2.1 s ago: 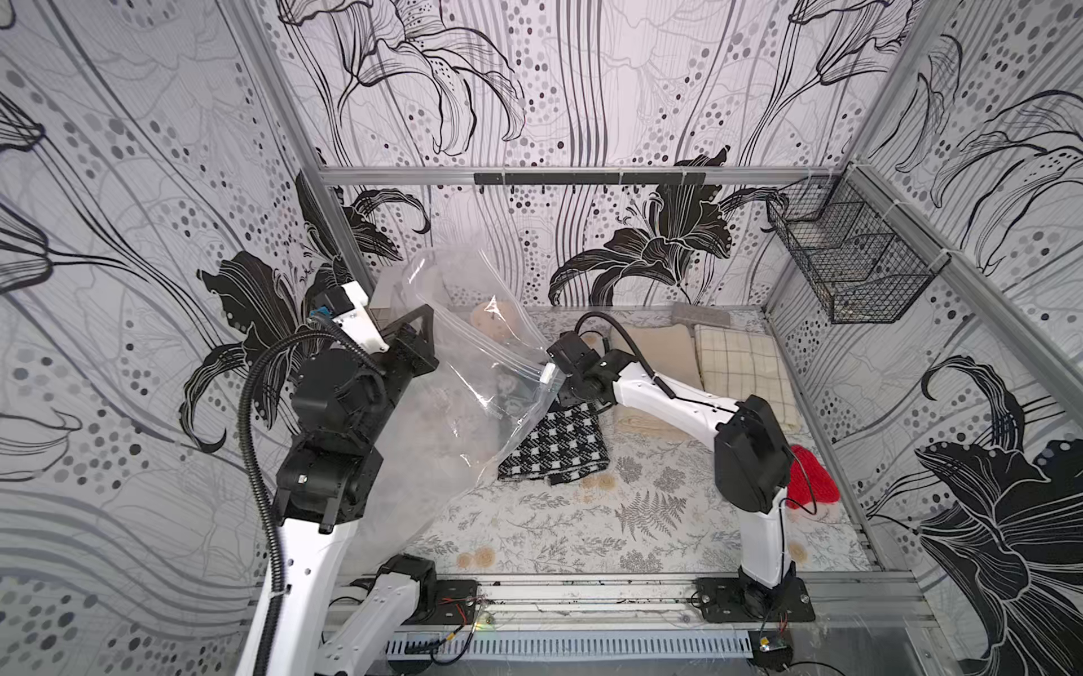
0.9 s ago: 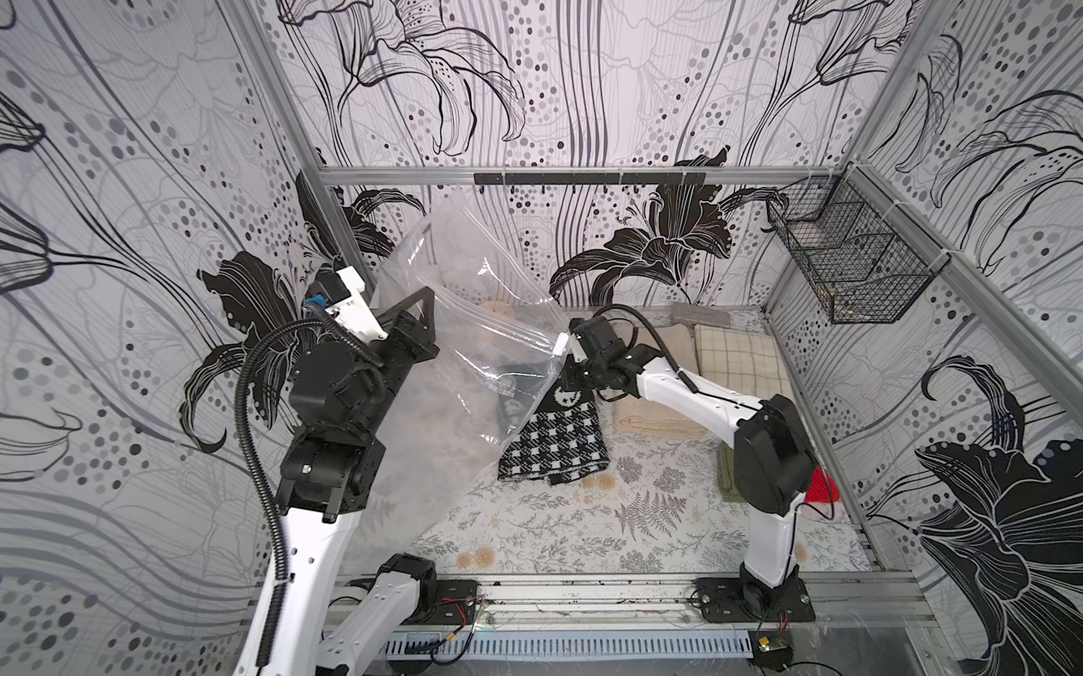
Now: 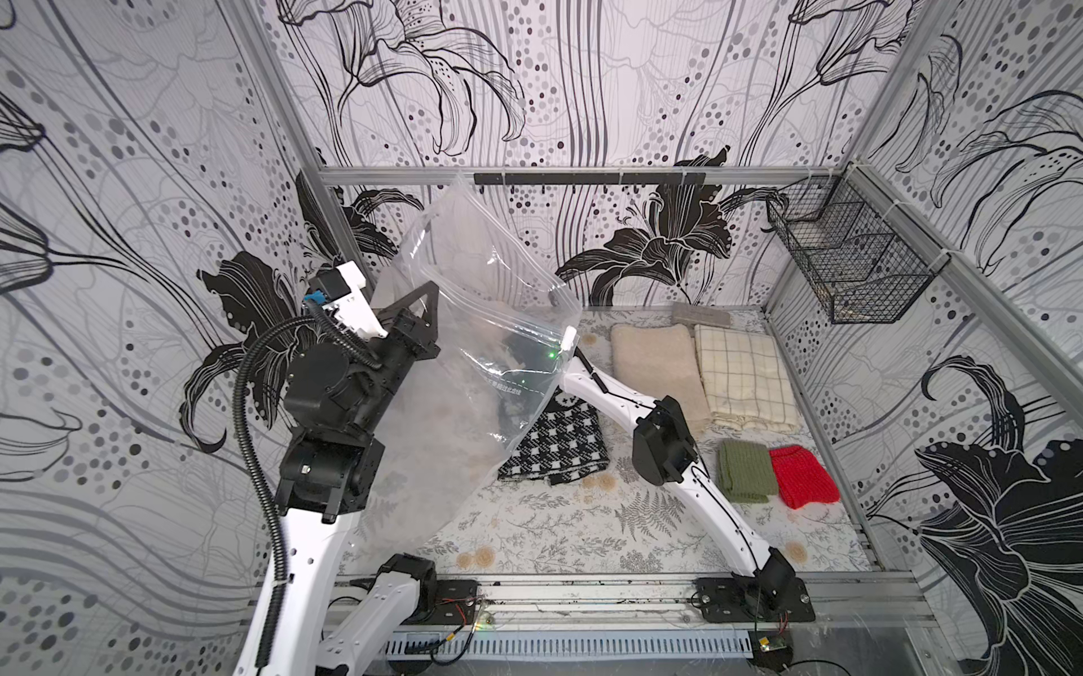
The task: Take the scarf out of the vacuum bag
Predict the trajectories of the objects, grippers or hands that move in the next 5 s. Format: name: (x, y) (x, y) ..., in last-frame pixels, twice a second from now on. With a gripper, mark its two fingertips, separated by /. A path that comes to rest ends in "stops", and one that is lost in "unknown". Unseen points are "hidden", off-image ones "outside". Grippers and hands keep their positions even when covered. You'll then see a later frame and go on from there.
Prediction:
clear plastic vacuum bag: (460, 368) (462, 368) (462, 368) (462, 369) (464, 372) (467, 373) (469, 375) (472, 375) (474, 378) stops
robot's left gripper: (435, 286)/(436, 286) (436, 287)/(437, 287) (436, 289)/(437, 288) (435, 291)/(437, 290) (440, 296)/(442, 295) (444, 297)/(446, 296) (449, 297)/(450, 297) (455, 298)/(456, 298) (460, 304)/(461, 303) stops
robot's right gripper: (507, 394)/(520, 390) (514, 401)/(514, 401) (514, 382)/(514, 382) (515, 377)/(521, 376) (530, 375)/(536, 375) (539, 425)/(539, 425) (544, 416)/(544, 416) (556, 449)/(556, 449) (556, 397)/(556, 397) (556, 412)/(556, 412) (542, 377)/(542, 377)

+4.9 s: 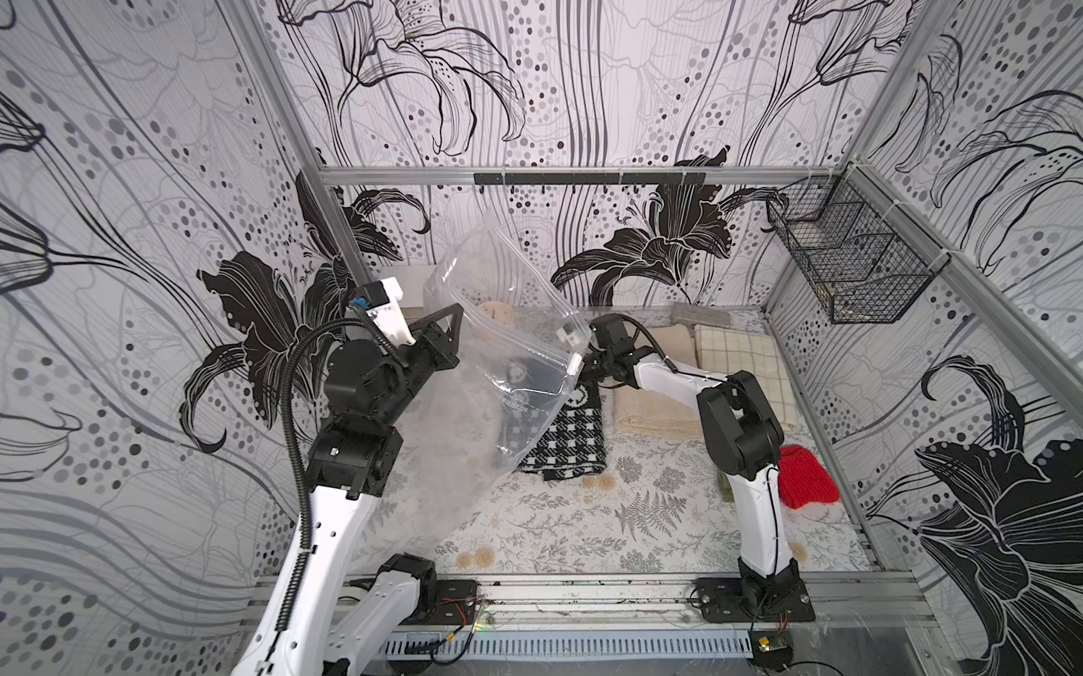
black and white patterned scarf: (553, 416) (553, 416) (553, 416) (553, 416) (553, 416) (553, 416) (551, 414) (540, 406) stops
robot's left gripper: (461, 308)/(462, 308) (464, 309)/(466, 308) (472, 313)/(473, 313) (480, 315)/(481, 315) (495, 323)/(496, 323) stops
robot's right gripper: (544, 377)/(544, 377) (544, 382)/(544, 382) (572, 357)/(572, 357) (629, 373)/(629, 373) (630, 393)/(635, 396) (603, 435)/(613, 438) (589, 451)/(597, 453) (577, 436)/(579, 436) (627, 382)/(637, 384) (658, 385)/(670, 386) (644, 397)/(654, 399)

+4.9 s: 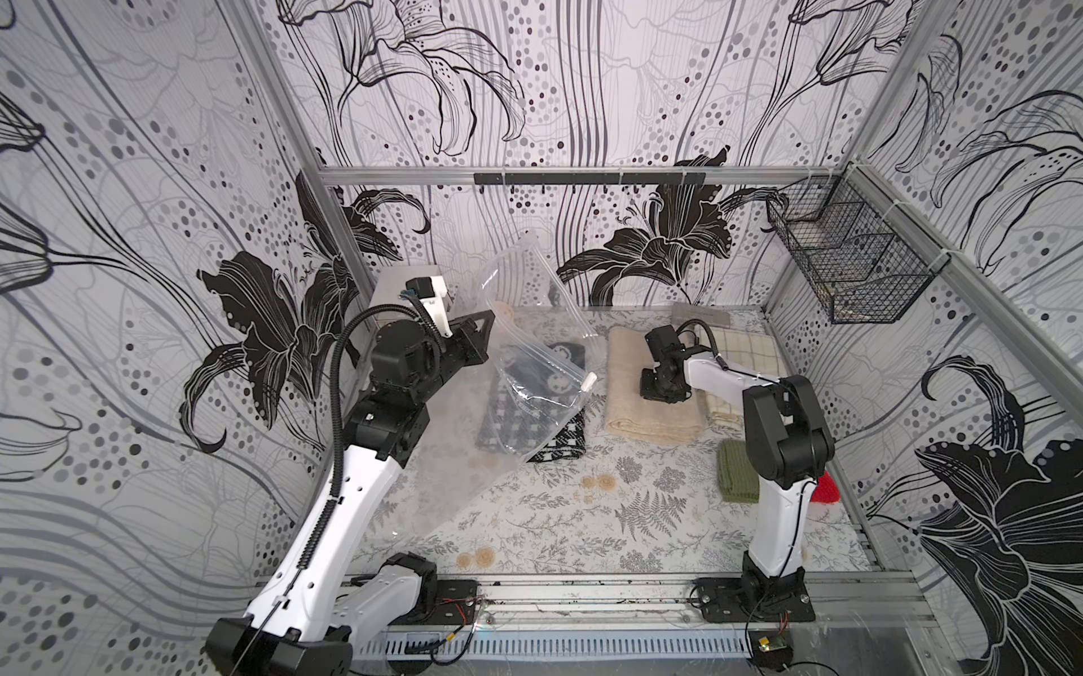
clear plastic vacuum bag: (484, 385) (484, 385) (484, 385) (485, 385) (487, 385) (487, 385) (491, 389) (503, 401) (531, 410) (541, 414) (541, 414)
folded beige scarf: (652, 385) (631, 395) stops
cream plaid scarf: (745, 379) (745, 379) (745, 379) (745, 379) (743, 379) (724, 385) stops
robot's left gripper: (494, 315)/(495, 315) (493, 317)/(494, 316) (494, 317)/(495, 316) (496, 317)/(497, 316) (499, 315)/(501, 315) (500, 316)/(501, 315) (504, 317)/(506, 317) (532, 322)/(533, 322) (569, 335)/(583, 335) (561, 328)/(594, 330) (481, 335)/(523, 330)
robot's right gripper: (649, 395)/(659, 396) (627, 404)/(638, 405) (687, 361)/(698, 363) (718, 379)/(730, 381) (713, 391)/(724, 393) (690, 399)/(701, 401) (690, 387)/(701, 390) (725, 379)/(740, 384) (727, 402)/(743, 407) (714, 402)/(757, 415) (697, 388)/(742, 398)

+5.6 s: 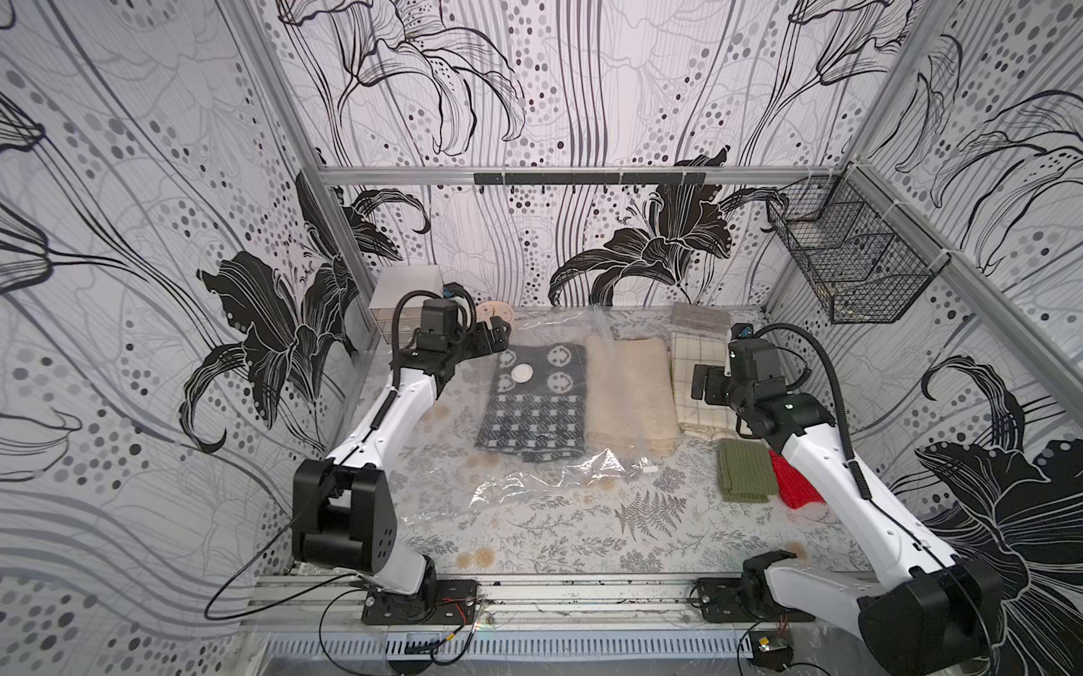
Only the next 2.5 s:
robot's left gripper: (472, 335)/(508, 327) (461, 335)/(499, 333) (431, 371)/(473, 368) (418, 400)/(459, 396) stops
robot's right gripper: (697, 375)/(744, 378) (696, 386)/(742, 384) (693, 418)/(736, 416) (690, 408)/(731, 407) stops

